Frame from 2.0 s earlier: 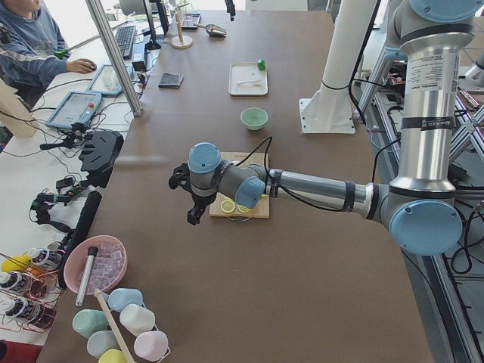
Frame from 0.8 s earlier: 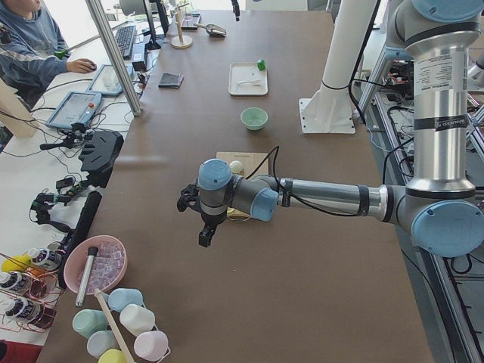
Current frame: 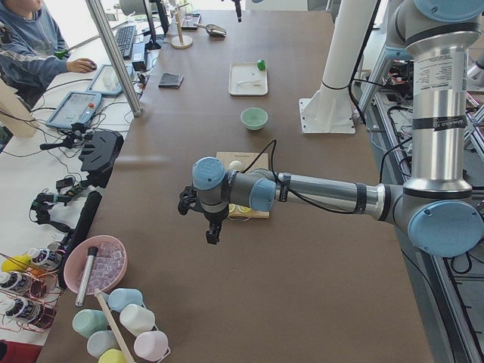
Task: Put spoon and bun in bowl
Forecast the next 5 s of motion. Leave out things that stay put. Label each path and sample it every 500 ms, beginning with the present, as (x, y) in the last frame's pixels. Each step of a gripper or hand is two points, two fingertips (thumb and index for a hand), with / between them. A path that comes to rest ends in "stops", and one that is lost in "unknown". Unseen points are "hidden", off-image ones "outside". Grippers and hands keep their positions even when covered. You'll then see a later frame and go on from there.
white spoon: (250, 82) (250, 82) (250, 82) (250, 82) (250, 82) (250, 82) (251, 82) (250, 82) (247, 80) (246, 85) (247, 93)
left gripper: (209, 243)/(215, 244) (213, 236)/(217, 236) (215, 230)/(218, 230) (215, 228)/(218, 228) (215, 227)/(218, 227) (215, 225)/(218, 225) (215, 224)/(218, 224) (216, 223)/(218, 223) (216, 221)/(218, 221) (216, 219)/(218, 219) (216, 218)/(219, 217)
right gripper: (239, 22)/(240, 22) (236, 26)/(238, 26) (236, 35)/(238, 35) (243, 56)/(245, 56) (250, 76)/(251, 76) (250, 79)/(252, 78) (251, 82)/(252, 80) (250, 83)/(252, 81) (247, 81)/(247, 79) (246, 87)/(247, 84) (247, 95)/(248, 92)

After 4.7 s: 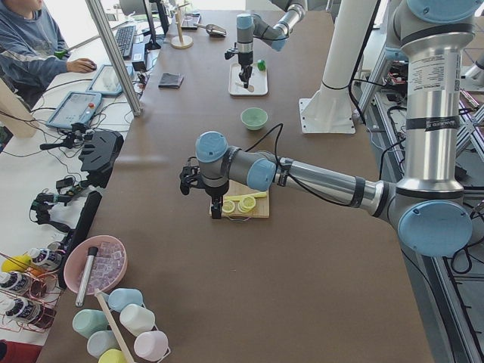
white spoon: (246, 86) (248, 96) (249, 105) (249, 112) stops
white bun: hidden hidden hidden (236, 166) (236, 167) (236, 167) (236, 167) (241, 154) (252, 129) (260, 116) (260, 118)
left gripper: (216, 219)/(218, 219) (217, 217)/(219, 216) (220, 208)/(222, 206) (227, 181)/(228, 178) (231, 170)/(232, 166) (234, 169)/(234, 165) (236, 168)/(236, 164) (243, 155)/(243, 151) (256, 129)/(255, 124) (262, 117)/(261, 113) (252, 128)/(252, 124)
right gripper: (246, 88)/(247, 85) (248, 98)/(249, 95) (248, 104)/(251, 100) (244, 100)/(251, 95) (241, 95)/(249, 90) (239, 91)/(248, 85) (237, 86)/(246, 80) (236, 81)/(244, 76) (236, 77)/(243, 73) (235, 74)/(241, 69) (232, 68)/(238, 62)
hand on the right: outside outside outside (82, 10)/(87, 11) (89, 14)/(94, 14) (100, 20)/(106, 20) (111, 26)/(117, 25) (116, 30)/(123, 27) stops

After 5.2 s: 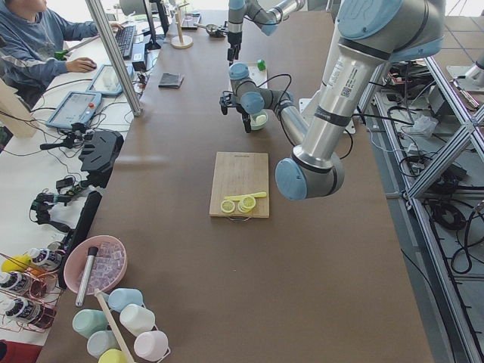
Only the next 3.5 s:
left gripper: (248, 133)/(248, 129) (210, 167)/(207, 163) (175, 223)/(181, 221) (169, 257)/(177, 254) (172, 283)/(181, 280) (172, 293)/(183, 289) (170, 285)/(180, 281) (169, 278)/(178, 275)
right gripper: (230, 65)/(236, 59) (220, 48)/(223, 42) (222, 28)/(224, 26) (224, 19)/(226, 18) (226, 14)/(228, 13) stops

